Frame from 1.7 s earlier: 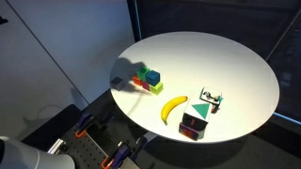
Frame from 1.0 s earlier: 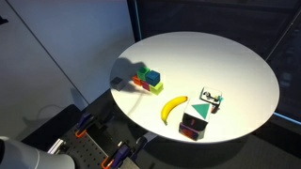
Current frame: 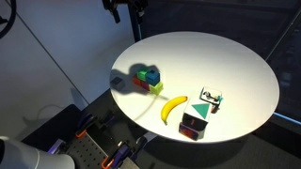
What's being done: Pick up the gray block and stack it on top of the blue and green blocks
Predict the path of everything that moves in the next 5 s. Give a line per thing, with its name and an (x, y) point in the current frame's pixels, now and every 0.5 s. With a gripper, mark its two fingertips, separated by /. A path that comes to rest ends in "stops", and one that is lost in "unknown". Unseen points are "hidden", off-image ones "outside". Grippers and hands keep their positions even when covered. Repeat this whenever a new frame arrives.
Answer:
gripper: (140, 24)/(119, 23) (137, 53)/(118, 50) (126, 64)/(110, 60) (118, 62)/(105, 56) (116, 64)/(104, 59) (118, 66)/(106, 61) (118, 66)/(106, 61) (118, 68)/(104, 66) (120, 74)/(107, 72) (121, 81)/(109, 78) (119, 83)/(108, 78)

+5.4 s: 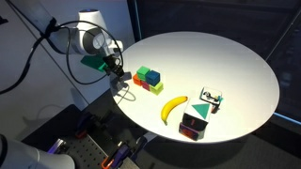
gray block: (117, 84) (117, 84) (117, 84) (116, 81) (114, 78) (112, 74) (115, 71) (123, 70) (132, 69) (138, 68) (144, 67)
gripper: (121, 80)/(110, 76) (123, 83)/(112, 78) (122, 85)/(114, 81) (120, 85)/(114, 82) (118, 81)/(112, 79) (117, 75)/(111, 73) (120, 73)/(114, 71) (128, 73)/(122, 70) (137, 68)/(131, 65) (144, 67)/(137, 64) (149, 69)/(142, 66)

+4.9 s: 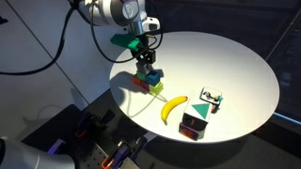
gripper: (149, 68)/(142, 66) (151, 70)/(144, 67) (152, 70)/(143, 66) (153, 69)/(141, 64) (151, 64)/(138, 59) (144, 63)/(130, 58) (133, 72)/(119, 66) (125, 70)/(112, 63) (123, 59)/(109, 52) (120, 52)/(106, 46) (119, 51)/(103, 46)

